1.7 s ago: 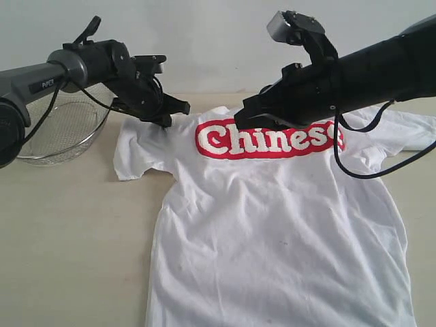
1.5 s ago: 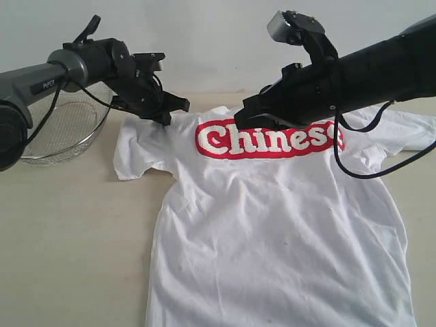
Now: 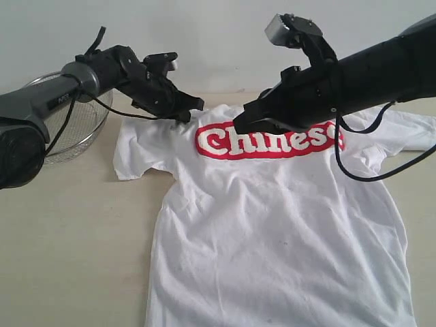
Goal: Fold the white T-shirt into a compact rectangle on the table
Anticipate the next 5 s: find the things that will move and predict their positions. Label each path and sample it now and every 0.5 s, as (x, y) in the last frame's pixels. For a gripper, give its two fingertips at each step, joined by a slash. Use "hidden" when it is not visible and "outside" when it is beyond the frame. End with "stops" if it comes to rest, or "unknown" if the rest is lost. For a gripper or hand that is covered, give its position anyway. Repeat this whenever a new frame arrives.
robot's left gripper: (186, 118)/(188, 118) (180, 114)/(182, 114) (186, 98)/(187, 98) (188, 100)/(190, 100) (193, 109)/(194, 109) (180, 118)/(181, 118) (174, 114)/(176, 114) (156, 79)/(158, 78) (174, 88)/(177, 87) (180, 188)/(183, 188) (212, 272)/(214, 272)
robot's right gripper: (234, 126)/(234, 126) (235, 127)/(235, 127) (235, 128)/(235, 128) (235, 127)/(235, 127) (234, 129)/(234, 129) (232, 130)/(232, 130) (232, 130)/(232, 130) (275, 144)/(275, 144) (344, 165)/(344, 165) (381, 256)/(382, 256) (387, 326)/outside

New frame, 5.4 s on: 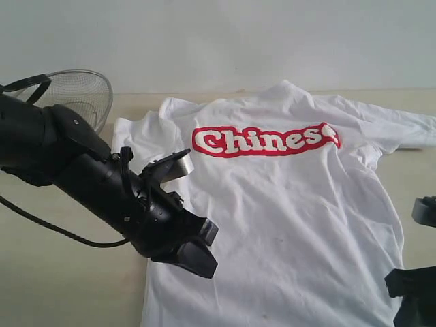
robot's right gripper: outside outside outside outside outside (337, 310)/(337, 310) (305, 287)/(322, 292) (312, 279)/(344, 288) (383, 309)/(420, 318) (376, 319)/outside (355, 304)/(355, 304)

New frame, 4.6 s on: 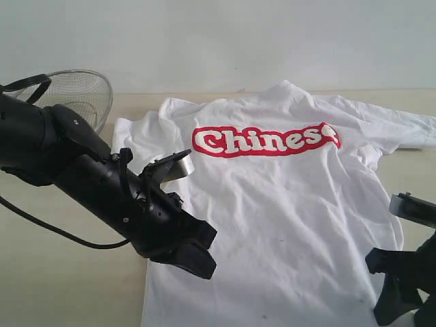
white T-shirt with red lettering: (274, 216) (268, 213) (264, 211) stops
robot's left gripper: (211, 270)/(214, 271) (211, 270)/(214, 271) (211, 270)/(214, 271) (210, 269)/(213, 269) (205, 282)/(208, 283) (202, 301)/(205, 301) stops
robot's right gripper: (374, 319)/outside (329, 295)/(329, 295) (265, 284)/(280, 287) (237, 259)/(269, 266) (244, 263)/(277, 268) (251, 234)/(284, 238) (301, 263)/(338, 270) (320, 283)/(358, 290) (322, 289)/(351, 296) (336, 293)/(336, 293) (346, 282)/(347, 282)

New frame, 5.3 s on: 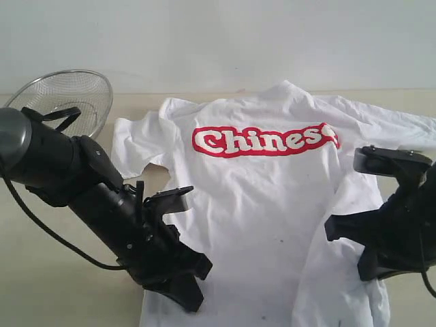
white T-shirt with red lettering: (266, 213) (272, 215) (282, 218) (287, 220) (288, 222) (287, 223) (286, 223) (286, 223) (286, 223) (286, 223) (281, 223)
robot's left gripper: (198, 302)/(200, 303) (197, 302)/(200, 303) (197, 302)/(200, 303) (197, 302)/(200, 303) (197, 302)/(200, 303) (197, 304)/(200, 304) (201, 309)/(203, 309) outside outside outside outside
robot's right gripper: (360, 274)/(361, 274) (388, 266)/(389, 266) (434, 264)/(434, 264) outside outside outside outside outside (430, 284)/(430, 284) (428, 283)/(428, 283) (433, 286)/(434, 287)

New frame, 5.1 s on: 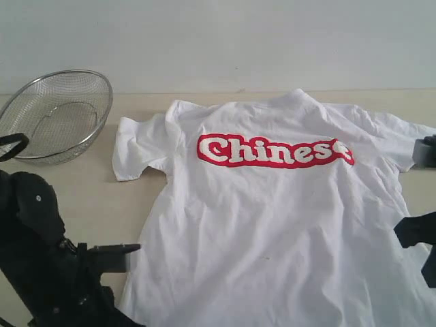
robot's left gripper: outside (149, 319)/(152, 319) (172, 156)/(174, 156) (200, 115)/(201, 115) (190, 124)/(192, 123) (181, 116)/(182, 116) (185, 90)/(186, 90) (183, 96)/(184, 95) (163, 108)/(164, 108) (163, 136)/(164, 136) (147, 145)/(149, 144)
robot's right gripper: (427, 280)/(427, 280) (395, 246)/(395, 246) (360, 113)/(360, 113) (335, 110)/(335, 110) (342, 120)/(342, 120) (345, 115)/(345, 115) (325, 92)/(325, 92) (329, 88)/(329, 88) (344, 94)/(344, 94) (361, 119)/(361, 119) (370, 101)/(370, 101)

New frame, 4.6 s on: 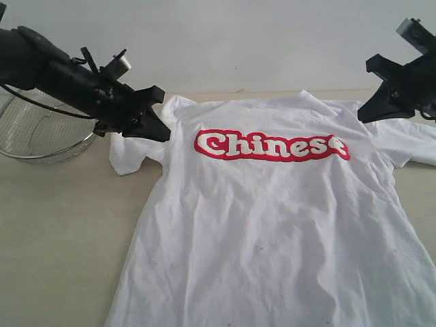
robot's left gripper: (167, 137)/(169, 137) (137, 147)/(139, 146) (122, 132)/(124, 131) (111, 117)/(114, 117) stops
robot's right gripper: (358, 117)/(358, 117) (370, 99)/(370, 99) (371, 97)/(371, 97) (378, 89)/(378, 89) (382, 84)/(382, 84) (382, 84)/(382, 84) (382, 84)/(382, 84) (382, 84)/(382, 84) (417, 52)/(417, 52) outside (393, 88)/(395, 89)

